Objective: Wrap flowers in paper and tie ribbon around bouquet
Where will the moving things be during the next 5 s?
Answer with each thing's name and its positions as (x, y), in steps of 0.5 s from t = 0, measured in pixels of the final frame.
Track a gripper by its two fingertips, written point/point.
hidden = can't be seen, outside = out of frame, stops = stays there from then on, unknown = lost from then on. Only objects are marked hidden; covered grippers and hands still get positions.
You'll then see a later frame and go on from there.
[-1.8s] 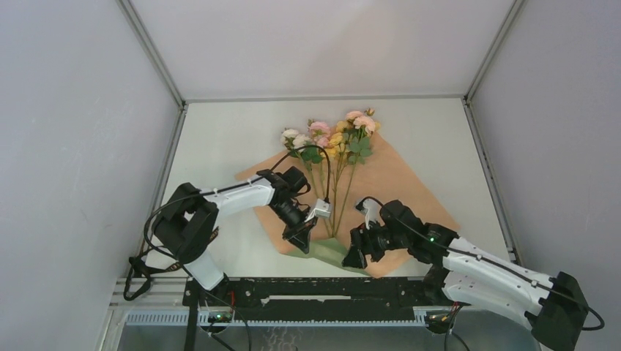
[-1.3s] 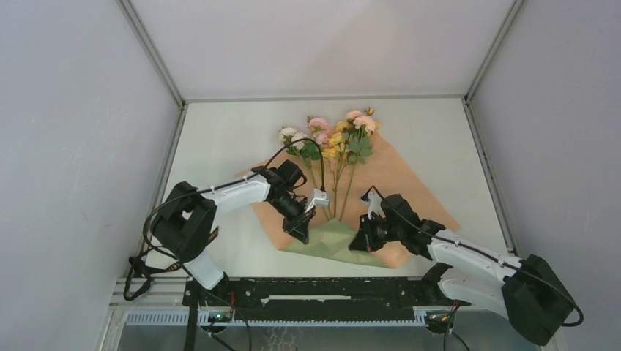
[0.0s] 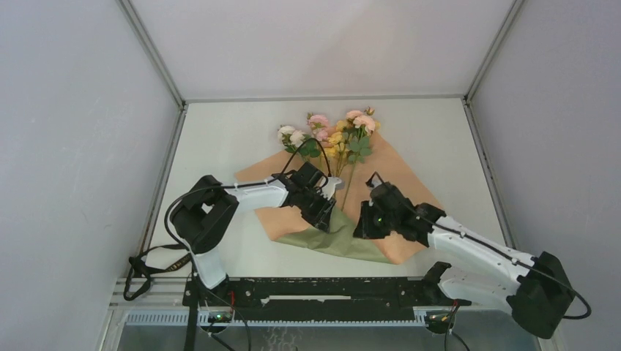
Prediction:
peach and green wrapping paper: (347, 199) (347, 199) (347, 200) (347, 200) (347, 200) (348, 199) (348, 198) (348, 198) (347, 195) (345, 186) (343, 179)
bunch of artificial flowers: (330, 150) (330, 150) (330, 149) (330, 149) (330, 149) (331, 147) (332, 146) (332, 146) (330, 145) (322, 139) (315, 135)
robot's left gripper: (324, 227)/(328, 231) (328, 234)/(331, 239) (311, 242)/(314, 245) (281, 238)/(283, 239) (331, 224)/(334, 227) (335, 227)/(339, 231) (336, 227)/(340, 230) (335, 227)/(339, 230) (335, 226)/(339, 229) (330, 215)/(335, 218) (333, 212)/(337, 215)
robot's right gripper: (355, 235)/(358, 235) (358, 250)/(358, 250) (359, 251)/(359, 251) (363, 252)/(363, 252) (361, 251)/(361, 251) (369, 237)/(391, 247) (384, 245)/(405, 264) (366, 249)/(382, 267) (374, 253)/(374, 253) (373, 227)/(373, 227) (362, 231)/(381, 236)

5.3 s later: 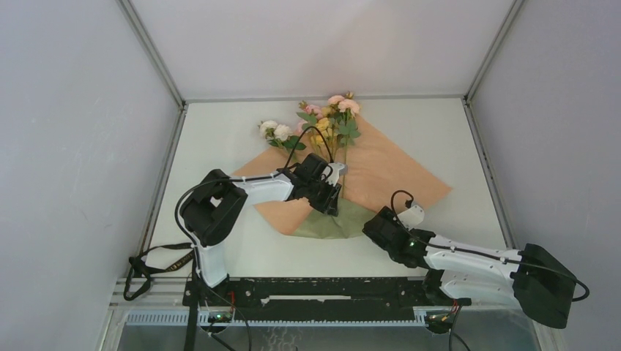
peach and green wrapping paper: (343, 181) (343, 181) (339, 177) (316, 177) (309, 178) (309, 178) (309, 178) (307, 179) (304, 181) stops
robot's left gripper: (333, 212)/(337, 214) (333, 212)/(337, 214) (332, 210)/(336, 213) (331, 209)/(336, 211) (302, 181)/(315, 184) (279, 169)/(290, 165) (311, 188)/(313, 187) (292, 175)/(292, 175) (285, 184)/(285, 184) (283, 192)/(283, 192) (283, 193)/(283, 193)
robot's right gripper: (368, 224)/(382, 235) (372, 220)/(382, 230) (365, 221)/(365, 221) (330, 225)/(330, 225) (324, 237)/(324, 237) (323, 237)/(323, 237) (323, 237)/(323, 237) (322, 238)/(322, 238) (315, 256)/(319, 241) (343, 221)/(355, 218) (337, 234)/(347, 237)

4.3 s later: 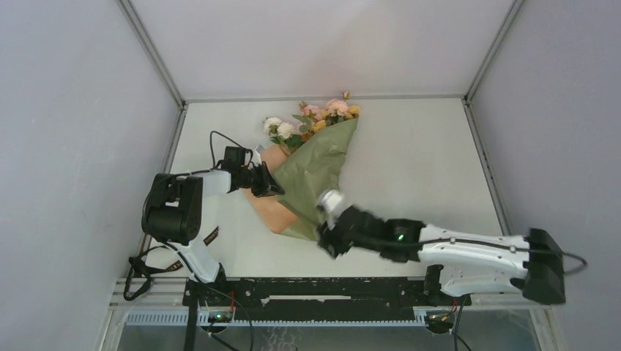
peach and green wrapping paper: (304, 181) (304, 183) (305, 185) (306, 190) (307, 192) (307, 192) (306, 192) (306, 192) (312, 192) stops
robot's left gripper: (284, 192)/(284, 192) (283, 192)/(283, 192) (280, 194)/(280, 194) (281, 197)/(281, 197) (280, 198)/(280, 198) (279, 198)/(279, 198) (273, 199)/(282, 197) (243, 202)/(261, 190) (274, 201)/(286, 190) (277, 202)/(283, 196) (273, 210)/(279, 205)
robot's right gripper: (319, 243)/(329, 231) (342, 233)/(353, 236) (338, 238)/(338, 238) (350, 248)/(354, 248) (321, 248)/(321, 248) (311, 243)/(311, 243) (311, 218)/(311, 218) (309, 218)/(309, 218) (310, 218)/(310, 218) (309, 213)/(309, 213) (310, 204)/(310, 204)

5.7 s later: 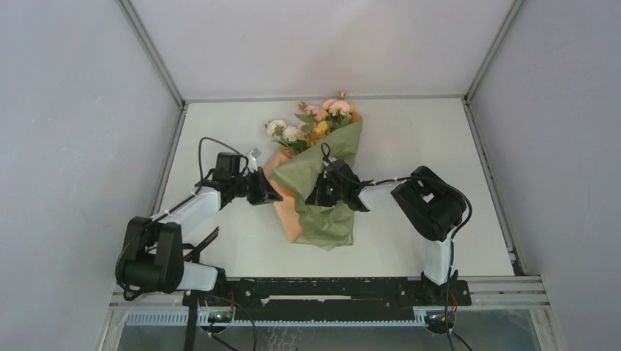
robot's left gripper: (283, 199)/(283, 199) (322, 187)/(322, 187) (323, 193)/(323, 193) (328, 197)/(328, 197) (334, 199)/(334, 199) (333, 206)/(333, 206) (333, 206)/(333, 206) (330, 205)/(332, 210) (308, 163)/(319, 178) (310, 177)/(311, 177) (334, 183)/(334, 183)
robot's right gripper: (308, 201)/(308, 201) (308, 205)/(308, 205) (321, 204)/(321, 204) (326, 210)/(326, 210) (330, 214)/(330, 214) (350, 197)/(355, 200) (337, 185)/(346, 190) (339, 190)/(339, 190) (339, 192)/(339, 192) (336, 192)/(336, 192) (324, 197)/(324, 197)

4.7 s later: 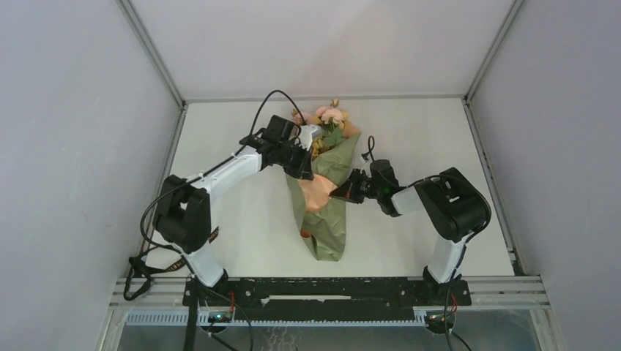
robot's left gripper: (314, 179)/(314, 179) (337, 187)/(337, 187) (333, 192)/(333, 192) (333, 192)/(333, 192) (333, 193)/(333, 193) (329, 179)/(338, 182) (323, 176)/(327, 180) (328, 235)/(330, 248) stops
robot's right gripper: (330, 194)/(330, 194) (324, 197)/(324, 197) (333, 201)/(337, 202) (328, 207)/(346, 208) (333, 230)/(333, 230) (337, 246)/(337, 246) (338, 246)/(338, 246) (343, 241)/(343, 242) (352, 225)/(359, 230) (341, 215)/(344, 217) (343, 218)/(348, 221)

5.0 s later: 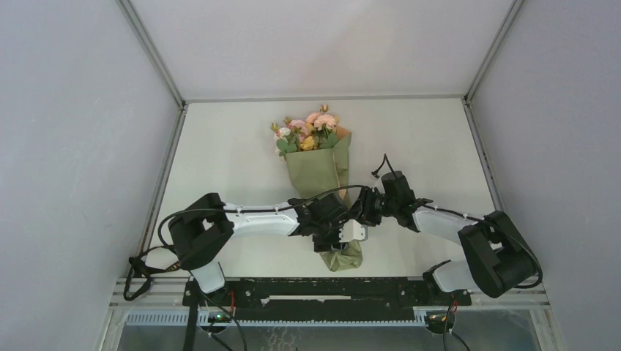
robot's left gripper: (331, 234)/(331, 250) (331, 234)/(331, 250) (329, 232)/(327, 252) (356, 236)/(350, 260) (352, 253)/(348, 266) (341, 262)/(339, 266) (341, 262)/(341, 262) (342, 267)/(342, 267) stops
robot's right gripper: (343, 218)/(348, 221) (343, 226)/(346, 227) (348, 225)/(348, 225) (348, 226)/(348, 226) (348, 225)/(348, 225) (352, 228)/(352, 228) (352, 231)/(352, 231) (349, 225)/(353, 226) (330, 197)/(342, 196) (320, 209)/(324, 208) (330, 203)/(330, 203)

